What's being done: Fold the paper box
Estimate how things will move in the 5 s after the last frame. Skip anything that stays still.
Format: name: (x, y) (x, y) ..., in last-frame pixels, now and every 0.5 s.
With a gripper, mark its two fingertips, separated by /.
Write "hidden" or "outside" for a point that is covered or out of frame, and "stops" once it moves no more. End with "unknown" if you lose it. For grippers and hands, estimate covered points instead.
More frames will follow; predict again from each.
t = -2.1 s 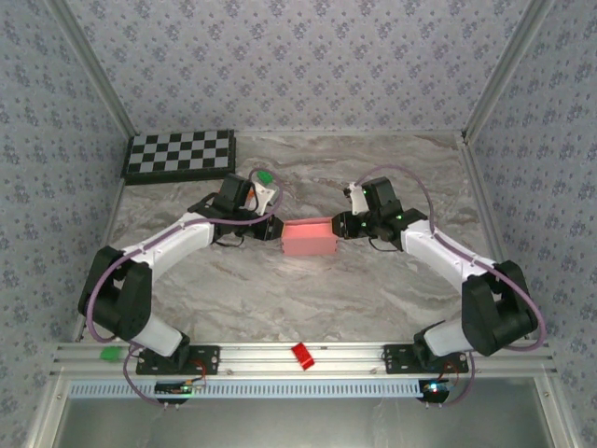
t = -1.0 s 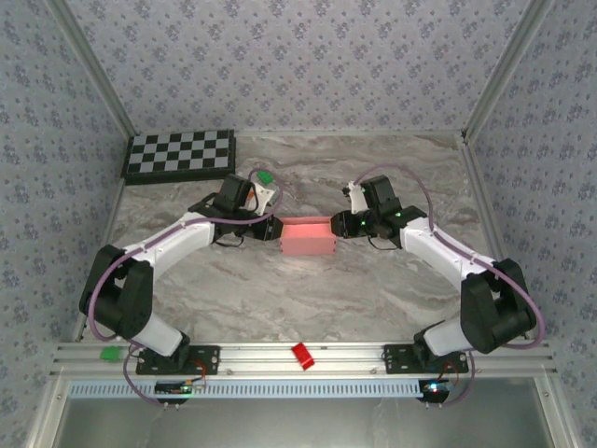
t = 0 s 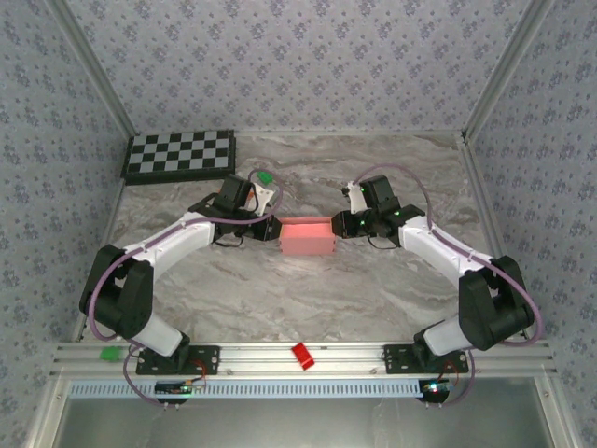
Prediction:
robot's left gripper: (278, 230)/(281, 231) (278, 230)/(281, 231) (278, 230)/(281, 231) (279, 229)/(281, 229) (279, 229)/(281, 229) (279, 229)/(280, 229) (277, 229)/(281, 230) (272, 224)/(282, 227) (276, 216)/(287, 218) stops

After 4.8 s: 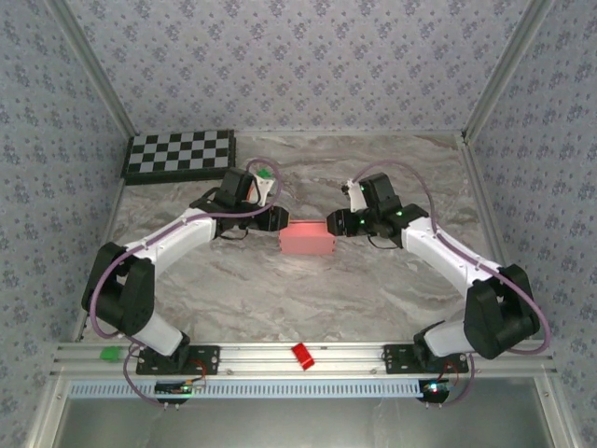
robot's left gripper: (278, 219)/(288, 220) (280, 220)/(289, 221) (279, 224)/(288, 225) (281, 227)/(290, 229) (281, 228)/(290, 229) (280, 228)/(288, 229) (270, 235)/(282, 237) (271, 233)/(284, 235) (272, 233)/(285, 234) (272, 208)/(295, 221) (293, 212)/(302, 239)
robot's right gripper: (329, 224)/(341, 223) (331, 219)/(342, 219) (330, 223)/(341, 223) (332, 232)/(342, 232) (332, 232)/(342, 232) (332, 231)/(343, 231) (333, 230)/(343, 231) (333, 230)/(343, 231) (333, 230)/(344, 230) (344, 215)/(360, 215) (362, 236)/(379, 237)

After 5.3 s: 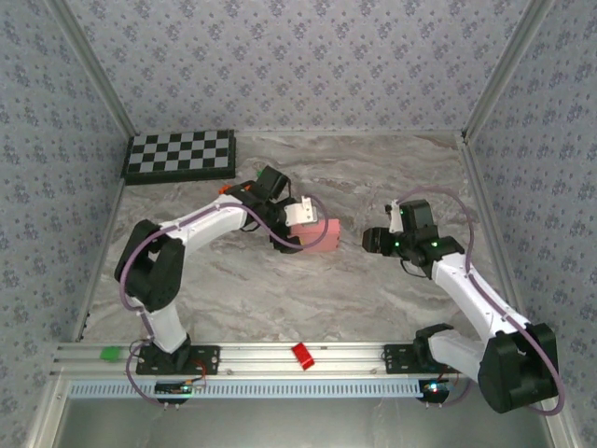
pink paper box: (312, 235) (311, 232) (307, 228) (305, 222) stops
robot's left gripper: (298, 219)/(301, 245) (301, 220)/(302, 238) (294, 216)/(297, 230) (291, 221)/(296, 235) (297, 217)/(302, 232) (298, 213)/(307, 241) (275, 194)/(297, 220) (197, 191)/(232, 198) (159, 215)/(194, 213) (164, 216)/(197, 213) (172, 215)/(203, 214)
robot's right gripper: (366, 239)/(383, 241) (369, 240)/(385, 242) (370, 240)/(387, 243) (370, 241)/(386, 244) (370, 241)/(386, 244) (370, 241)/(386, 244) (377, 240)/(394, 243) (408, 223)/(427, 227) (420, 221)/(438, 226) (419, 217)/(439, 222) (413, 213)/(434, 217)

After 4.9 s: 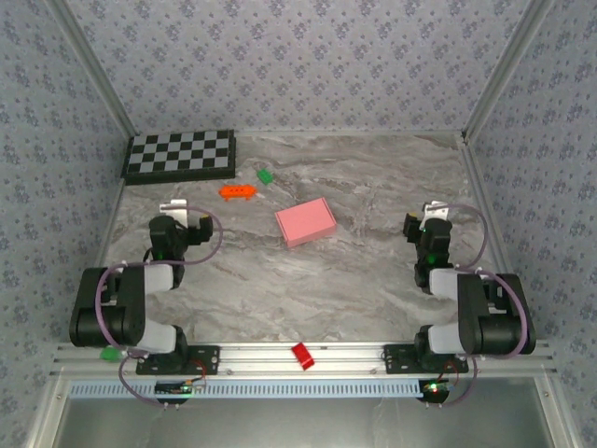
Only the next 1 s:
robot's right gripper: (415, 214)/(436, 218) (403, 216)/(432, 219) (401, 212)/(433, 214)

